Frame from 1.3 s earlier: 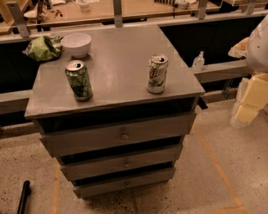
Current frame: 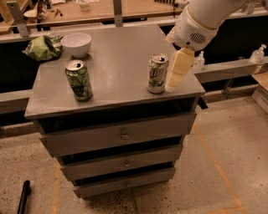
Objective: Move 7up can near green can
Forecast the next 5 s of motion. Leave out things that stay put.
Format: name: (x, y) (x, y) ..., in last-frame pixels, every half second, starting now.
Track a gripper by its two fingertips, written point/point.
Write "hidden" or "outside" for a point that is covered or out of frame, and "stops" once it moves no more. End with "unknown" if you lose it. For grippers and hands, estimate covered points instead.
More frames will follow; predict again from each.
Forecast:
white 7up can: (157, 74) (157, 74) (157, 74) (156, 74) (155, 75) (146, 72) (121, 62) (112, 64) (109, 66) (108, 68) (103, 73)
robot gripper with yellow fingers: (170, 89)/(174, 60) (161, 87)/(165, 59) (152, 85)/(157, 57) (150, 81)/(153, 58) (147, 77)/(149, 58) (137, 71)/(138, 56) (112, 61)/(113, 47) (102, 64)/(105, 49) (99, 65)/(101, 50) (99, 68)/(102, 50) (99, 76)/(103, 50)

